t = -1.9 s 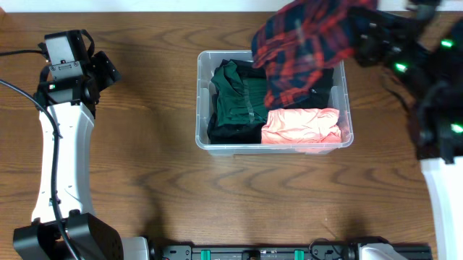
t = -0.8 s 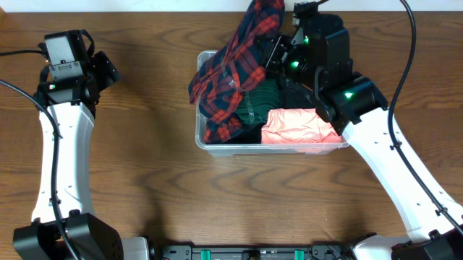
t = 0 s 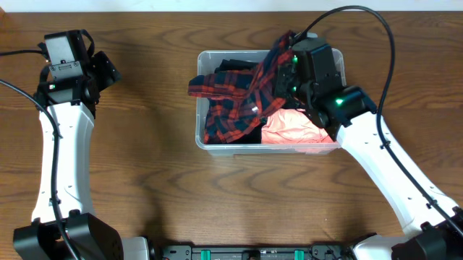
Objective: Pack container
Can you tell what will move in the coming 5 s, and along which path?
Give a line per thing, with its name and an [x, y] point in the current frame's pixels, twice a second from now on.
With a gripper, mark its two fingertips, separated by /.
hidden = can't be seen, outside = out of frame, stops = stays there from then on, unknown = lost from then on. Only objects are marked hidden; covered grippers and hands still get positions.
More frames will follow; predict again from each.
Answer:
red and navy plaid shirt: [247, 95] [251, 99] [258, 102] [268, 105] [272, 107] stops
robot's right gripper: [281, 73]/[282, 73] [293, 86]/[294, 86] [312, 90]/[313, 90] [307, 113]/[328, 112] [300, 95]/[334, 89] [315, 77]/[316, 77] [311, 111]/[311, 111] [300, 61]/[300, 61] [242, 87]/[242, 87] [236, 101]/[236, 101] [251, 101]/[251, 101]

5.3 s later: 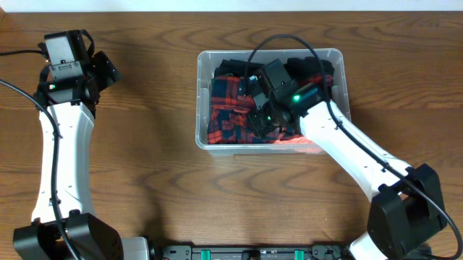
robot's right gripper: [257, 121]/[257, 121] [255, 107]/[269, 99] [280, 116]/[319, 93] [284, 109]/[325, 86] [307, 119]/[353, 95] [326, 138]/[372, 123] [333, 142]/[377, 133] [339, 140]/[382, 134] [335, 142]/[377, 137] [329, 148]/[370, 140] [329, 149]/[370, 140]

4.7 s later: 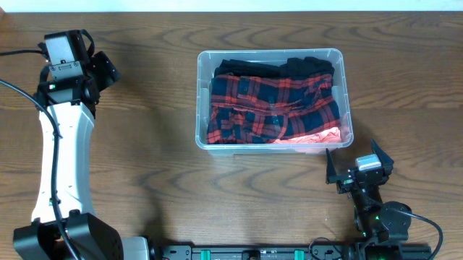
robot's left gripper: [67, 89]/[101, 69] [67, 89]/[101, 69] [67, 89]/[101, 69] [70, 96]/[105, 76] [88, 139]/[121, 121] [110, 172]/[141, 155] [120, 184]/[148, 166] [120, 180]/[148, 163] [122, 162]/[153, 150] [121, 150]/[158, 146] [118, 148]/[157, 145]

